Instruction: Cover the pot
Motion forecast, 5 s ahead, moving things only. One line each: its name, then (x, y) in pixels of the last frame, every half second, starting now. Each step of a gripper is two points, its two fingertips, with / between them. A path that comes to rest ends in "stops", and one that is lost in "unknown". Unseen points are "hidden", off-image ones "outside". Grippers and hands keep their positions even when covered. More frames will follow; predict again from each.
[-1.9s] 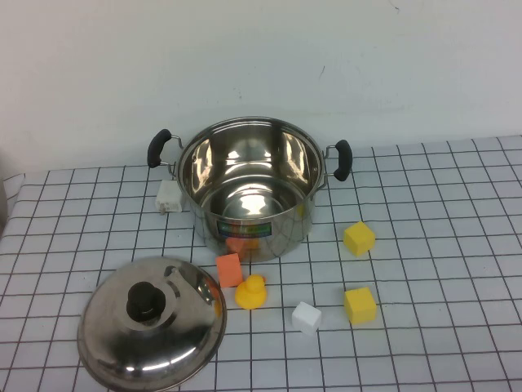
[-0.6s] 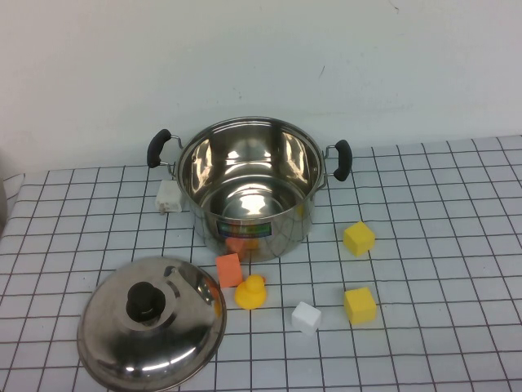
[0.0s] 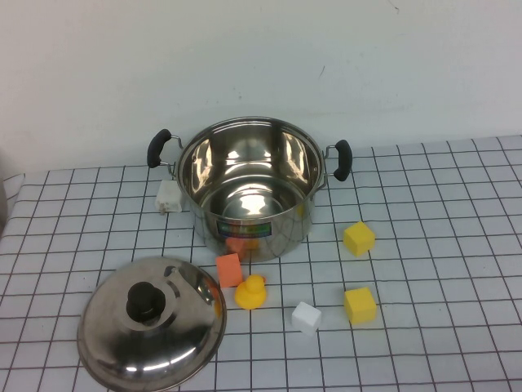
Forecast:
steel lid with black knob: (153, 323) (153, 323) (153, 323) (153, 323) (153, 323) (153, 323) (153, 323) (148, 322) (113, 274) (150, 161) (232, 140)
robot's left gripper: outside outside outside (5, 142)/(5, 142) (104, 224)/(110, 224) (108, 299)/(153, 303) (126, 291)/(168, 292) (123, 293)/(146, 292) (88, 249)/(114, 245) (113, 120)/(141, 119) (227, 96)/(251, 99)

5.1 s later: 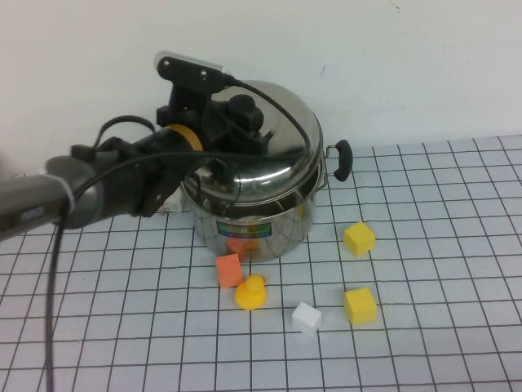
steel lid with black knob: (250, 141) (253, 156) (254, 158) (254, 158) (255, 158) (255, 156) (256, 156) (253, 156) (254, 159) (257, 164) (258, 165)
robot's left gripper: (237, 98)/(259, 102) (245, 117)/(266, 121) (248, 119)/(269, 123) (247, 123)/(267, 126) (247, 121)/(268, 125) (249, 120)/(270, 124) (257, 123)/(278, 128) (251, 116)/(273, 121) (254, 120)/(275, 124) (255, 127)/(276, 130) (256, 126)/(281, 131)

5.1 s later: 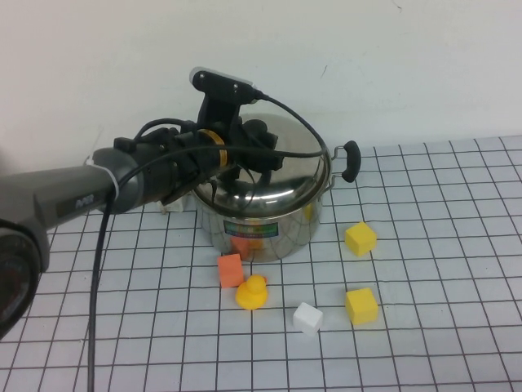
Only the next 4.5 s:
robot's left gripper: (253, 120)/(284, 127) (212, 20)/(216, 21) (78, 1)/(79, 1) outside outside outside outside outside stops

